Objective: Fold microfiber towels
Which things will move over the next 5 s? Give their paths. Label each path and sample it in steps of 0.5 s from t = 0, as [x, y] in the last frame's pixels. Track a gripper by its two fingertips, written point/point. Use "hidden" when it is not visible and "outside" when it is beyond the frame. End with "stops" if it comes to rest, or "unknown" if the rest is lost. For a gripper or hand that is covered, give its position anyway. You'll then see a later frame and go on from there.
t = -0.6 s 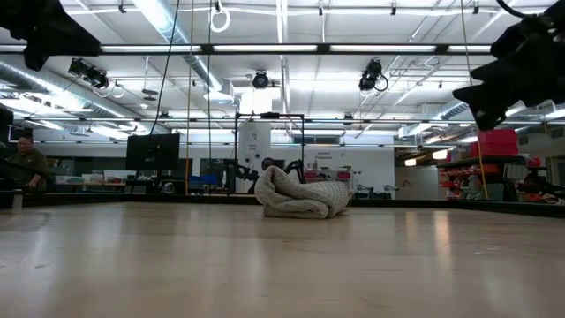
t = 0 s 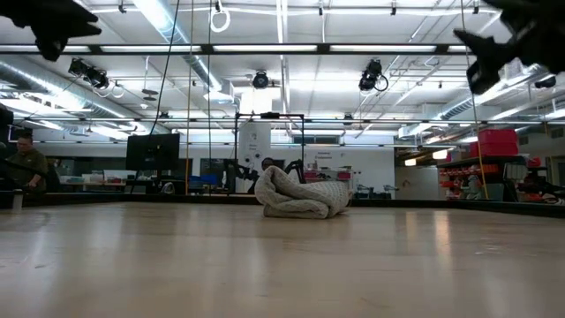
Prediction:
robot's left gripper: [102, 34]/[99, 23] outside [70, 32]/[59, 17] [145, 24]/[138, 12] outside outside stops
robot's right gripper: [479, 2]/[453, 34] outside outside outside outside outside outside outside outside outside outside

